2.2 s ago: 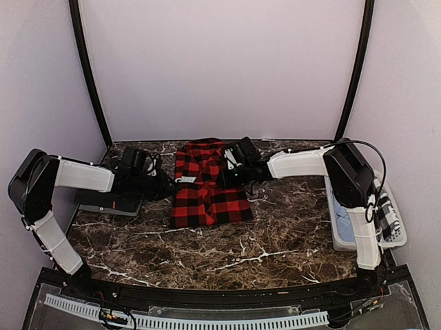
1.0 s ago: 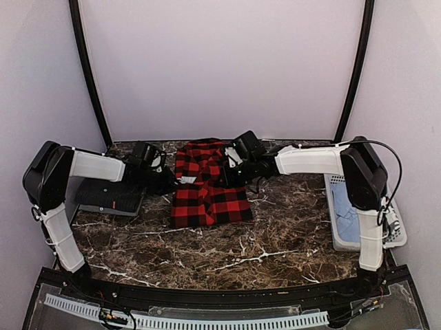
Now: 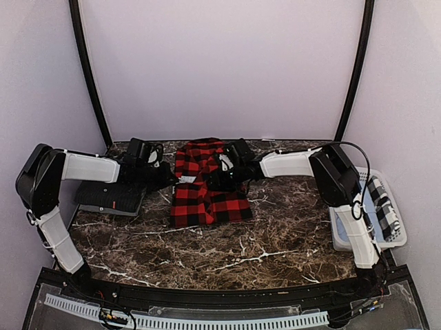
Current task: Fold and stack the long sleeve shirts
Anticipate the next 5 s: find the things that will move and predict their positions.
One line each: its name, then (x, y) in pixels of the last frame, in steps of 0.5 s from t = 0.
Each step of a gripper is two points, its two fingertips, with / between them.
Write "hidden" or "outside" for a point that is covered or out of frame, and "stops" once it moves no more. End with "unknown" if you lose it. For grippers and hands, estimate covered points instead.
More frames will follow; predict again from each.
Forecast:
left gripper: (178, 180)/(176, 183) (177, 185)/(175, 188) (177, 190)/(175, 194) (176, 192)/(174, 197) (176, 192)/(174, 197) (176, 192)/(174, 197) (176, 191)/(174, 195) (177, 184)/(175, 188) (177, 185)/(175, 189) (176, 211)/(173, 216) (173, 218)/(170, 222)
right gripper: (206, 181)/(210, 188) (205, 170)/(209, 176) (205, 169)/(210, 175) (205, 179)/(210, 185) (200, 181)/(205, 187) (208, 179)/(212, 184) (211, 177)/(214, 183) (216, 173)/(219, 178) (220, 166)/(224, 172) (234, 185)/(239, 191) (244, 198)/(249, 205)

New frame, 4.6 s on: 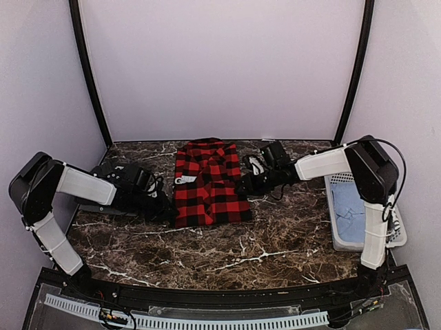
red and black plaid shirt: (209, 186) (209, 186) (209, 186) (209, 186) (209, 186) (209, 186) (210, 187) (212, 199) (211, 199) (211, 186) (214, 197)
left gripper: (176, 214)/(173, 220) (172, 218)/(169, 223) (170, 224)/(167, 227) (170, 226)/(167, 229) (171, 226)/(168, 228) (173, 225)/(171, 228) (174, 225)/(172, 228) (170, 236)/(169, 239) (170, 218)/(168, 221) (179, 173)/(178, 176) (182, 187)/(180, 189)
right gripper: (236, 188)/(241, 195) (245, 200)/(250, 206) (250, 210)/(255, 216) (251, 215)/(254, 220) (250, 216)/(253, 221) (250, 217)/(252, 221) (250, 219)/(253, 223) (256, 230)/(258, 234) (254, 202)/(256, 206) (240, 163)/(243, 166) (246, 180)/(248, 184)

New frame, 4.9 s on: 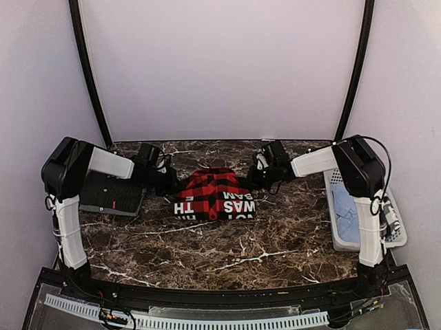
left gripper: (182, 187)/(180, 190) (184, 184)/(181, 187) (186, 181)/(183, 185) (188, 174)/(185, 178) (196, 169)/(192, 172) (216, 184)/(213, 188) (212, 181)/(208, 185) (202, 181)/(196, 187) (196, 196)/(184, 205) (190, 204)/(177, 214) (181, 198)/(169, 206)
right gripper: (245, 181)/(248, 184) (247, 178)/(250, 182) (249, 175)/(253, 180) (245, 171)/(249, 176) (231, 172)/(236, 176) (225, 181)/(229, 186) (235, 170)/(241, 177) (236, 164)/(243, 171) (229, 180)/(239, 187) (227, 203)/(237, 209) (233, 205)/(243, 212)

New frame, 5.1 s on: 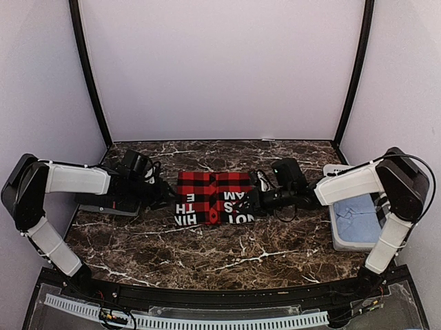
red and black plaid shirt: (214, 198) (214, 198) (214, 198) (215, 198) (217, 200) (215, 203) (209, 205) (198, 188) (187, 181) (188, 191) (197, 194)
left gripper: (178, 197)/(167, 205) (178, 197)/(169, 206) (180, 199)/(173, 207) (187, 198)/(182, 204) (187, 199)/(183, 204) (183, 200)/(180, 204) (179, 195)/(176, 199) (186, 168)/(183, 172) (199, 155)/(197, 159) (210, 163)/(207, 166) (223, 170)/(221, 174)
right gripper: (235, 206)/(245, 212) (241, 209)/(249, 216) (244, 212)/(252, 218) (247, 192)/(252, 199) (247, 187)/(252, 193) (247, 191)/(250, 197) (241, 202)/(244, 208) (218, 200)/(221, 205) (195, 200)/(197, 205) (202, 195)/(206, 201) (229, 174)/(236, 184)

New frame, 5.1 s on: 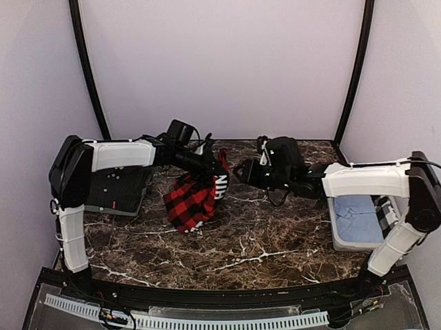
red and black plaid shirt: (198, 195) (222, 204) (223, 204) (223, 204) (225, 206) stops
left gripper: (225, 171)/(223, 175) (251, 183)/(235, 190) (205, 177)/(193, 188) (191, 191)/(182, 202) (192, 192)/(182, 202) (193, 189)/(184, 197) (193, 190)/(186, 196) (194, 192)/(188, 197) (195, 192)/(191, 195) (195, 190)/(193, 192) (196, 188)/(194, 191)
right gripper: (233, 171)/(240, 181) (260, 183)/(262, 191) (260, 200)/(263, 209) (262, 214)/(264, 223) (266, 222)/(268, 230) (263, 208)/(266, 215) (257, 187)/(259, 194) stops

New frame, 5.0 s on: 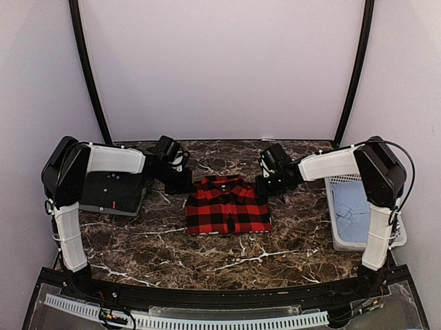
red and black plaid shirt: (228, 206) (228, 206) (228, 205) (231, 204) (233, 202) (237, 203) (245, 201) (252, 197) stops
left gripper: (196, 188)/(194, 190) (196, 188)/(194, 190) (197, 188)/(194, 190) (200, 186)/(197, 189) (205, 183)/(202, 185) (212, 179)/(209, 182) (207, 174)/(202, 177) (180, 175)/(171, 179) (153, 186)/(141, 187) (152, 191)/(142, 190) (154, 196)/(145, 194)
right gripper: (256, 189)/(258, 194) (256, 188)/(258, 193) (257, 185)/(259, 190) (261, 182)/(263, 186) (265, 182)/(268, 187) (271, 190)/(273, 194) (278, 190)/(280, 195) (282, 182)/(285, 188) (281, 171)/(286, 177) (280, 157)/(285, 164) (280, 157)/(285, 164)

